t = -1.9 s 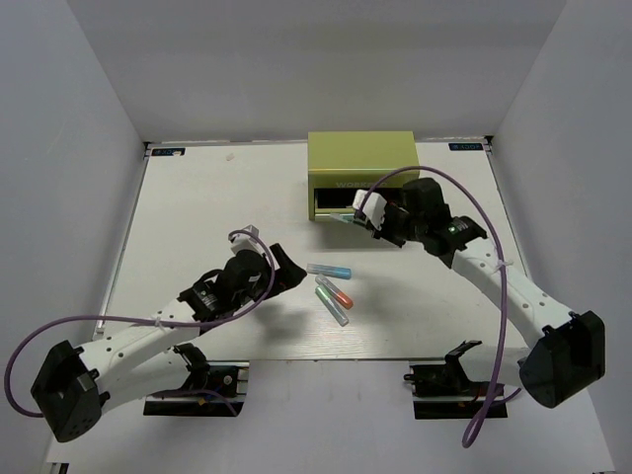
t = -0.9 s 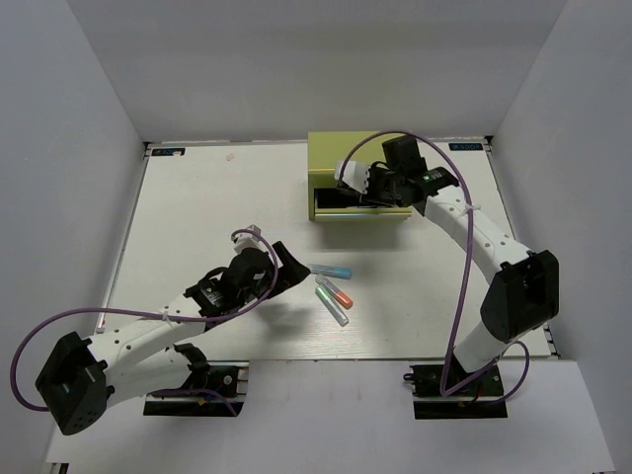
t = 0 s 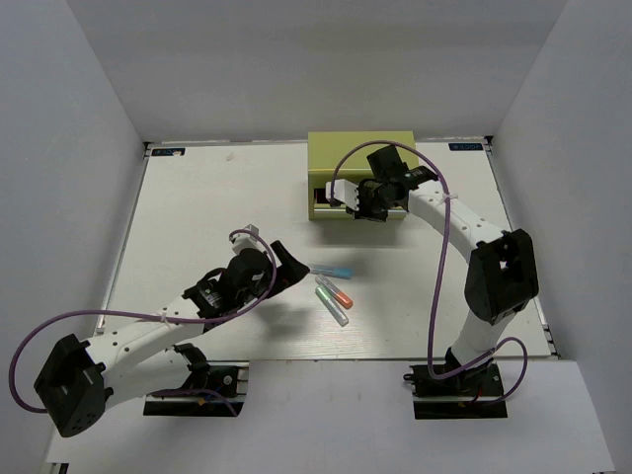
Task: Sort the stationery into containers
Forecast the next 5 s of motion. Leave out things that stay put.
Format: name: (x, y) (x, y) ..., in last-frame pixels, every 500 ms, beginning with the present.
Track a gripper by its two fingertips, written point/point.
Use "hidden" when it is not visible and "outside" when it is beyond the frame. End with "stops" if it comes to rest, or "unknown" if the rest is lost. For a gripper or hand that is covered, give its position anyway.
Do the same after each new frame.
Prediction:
robot's left gripper: (283, 281)/(307, 269) (288, 275)/(307, 260) (320, 244)/(328, 236) (330, 221)/(336, 212) (334, 209)/(339, 202) (338, 205)/(344, 194) (339, 204)/(342, 198) (340, 203)/(342, 198) (340, 214)/(342, 209) (335, 230)/(340, 217) (334, 226)/(347, 214)
robot's right gripper: (361, 216)/(361, 216) (362, 196)/(362, 196) (360, 201)/(364, 184) (366, 158)/(370, 152) (366, 159)/(370, 153) (369, 158)/(374, 153) (370, 156)/(374, 151) (371, 157)/(375, 151) (371, 156)/(375, 151) (369, 158)/(378, 145) (382, 197)/(389, 185)

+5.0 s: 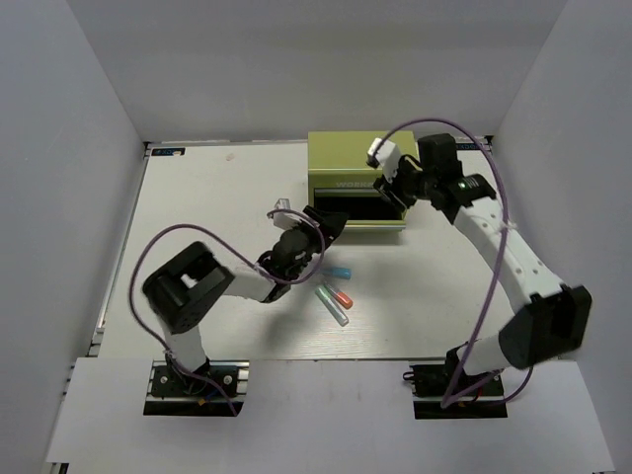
green highlighter: (332, 306) (332, 306) (332, 306) (331, 307) (331, 307) (331, 307) (331, 307) (332, 307) (332, 312) (327, 319) (339, 287)
robot's left gripper: (334, 226)/(347, 214) (285, 258)/(302, 248) (259, 306)/(279, 291) (260, 315)/(282, 301) (269, 310)/(292, 305) (292, 293)/(312, 296) (299, 298)/(320, 297) (312, 300)/(330, 289) (318, 313)/(332, 306) (320, 318)/(330, 313) (336, 288)/(344, 286)
robot's right gripper: (382, 197)/(389, 185) (364, 263)/(364, 247) (344, 286)/(344, 265) (340, 280)/(341, 267) (343, 275)/(343, 269) (358, 226)/(359, 218) (375, 210)/(376, 199) (376, 206)/(380, 192) (390, 213)/(396, 199) (393, 214)/(400, 201) (396, 221)/(405, 206)

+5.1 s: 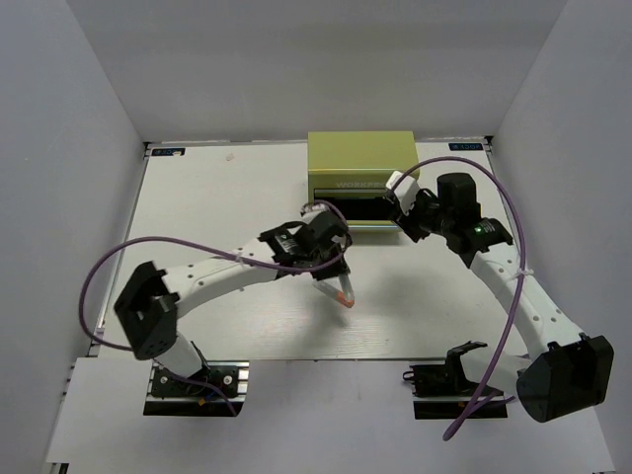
green highlighter: (343, 278) (350, 217) (346, 197) (346, 204) (345, 211) hidden hidden hidden hidden hidden hidden
robot's left gripper: (339, 273)/(347, 271) (345, 212)/(351, 208) (342, 200)/(345, 194) (342, 207)/(349, 195) (318, 213)/(333, 204) (256, 276)/(279, 264) (243, 284)/(269, 271) (245, 284)/(271, 272) (247, 283)/(273, 272) (255, 279)/(281, 269) (257, 277)/(283, 267)
robot's right gripper: (397, 222)/(407, 208) (410, 224)/(421, 210) (416, 227)/(428, 213) (412, 232)/(428, 212) (383, 260)/(392, 239) (343, 302)/(348, 282) (332, 296)/(340, 278) (338, 293)/(341, 286) (345, 246)/(348, 239) (365, 215)/(366, 207) (365, 215)/(369, 196)

